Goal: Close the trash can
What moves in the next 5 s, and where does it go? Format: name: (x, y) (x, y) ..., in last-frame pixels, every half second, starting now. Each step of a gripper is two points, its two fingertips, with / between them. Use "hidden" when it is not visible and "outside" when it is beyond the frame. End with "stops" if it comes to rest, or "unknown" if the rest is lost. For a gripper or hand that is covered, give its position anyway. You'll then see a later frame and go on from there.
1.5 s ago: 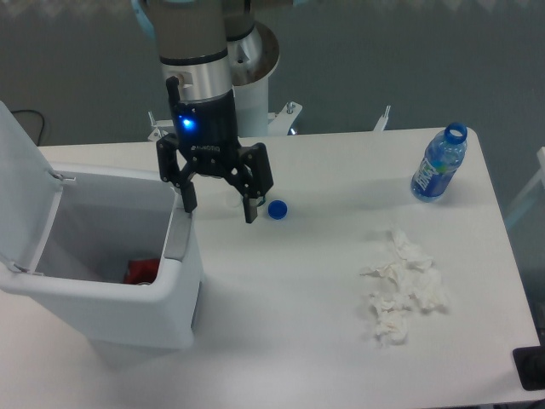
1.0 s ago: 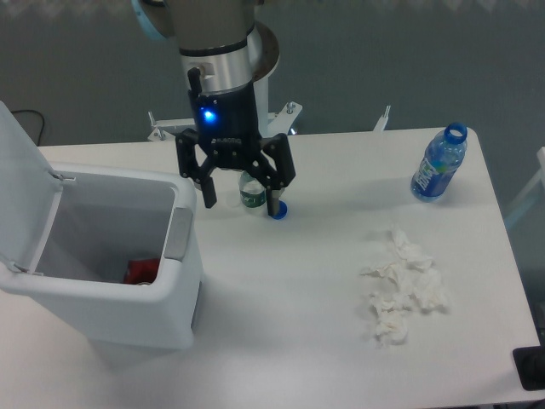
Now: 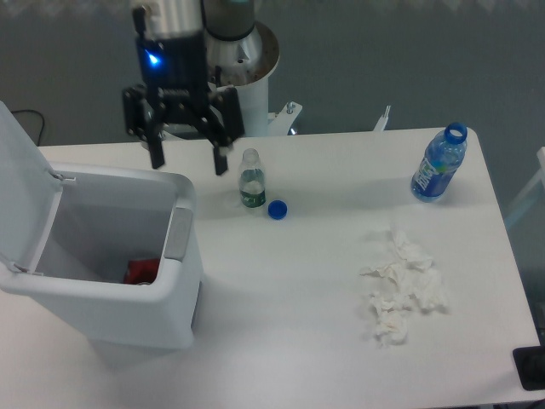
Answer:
white trash can lid: (12, 187) (12, 187) (12, 187) (12, 187) (12, 187) (12, 187) (12, 187) (20, 189) (46, 197) (66, 207) (77, 213)
gripper: (215, 176)/(159, 169) (151, 123)/(93, 116) (63, 88)/(5, 67) (4, 88)/outside outside outside outside outside (8, 197)/outside (68, 212)/(16, 182) (97, 219)/(42, 192)

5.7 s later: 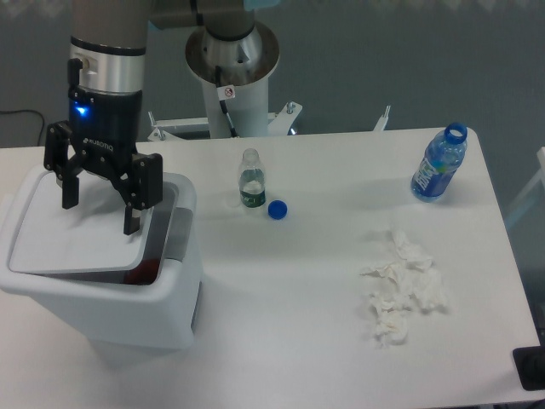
white trash can lid: (83, 220) (82, 218) (84, 220) (89, 223) (91, 226) stops
gripper: (128, 232)/(73, 208) (145, 233)/(89, 211) (165, 234)/(108, 216) (181, 239)/(123, 223) (192, 246)/(134, 230) (203, 252)/(144, 237) (202, 254)/(144, 238) (204, 259)/(146, 242) (209, 255)/(150, 240) (254, 245)/(192, 234) (357, 243)/(296, 237)

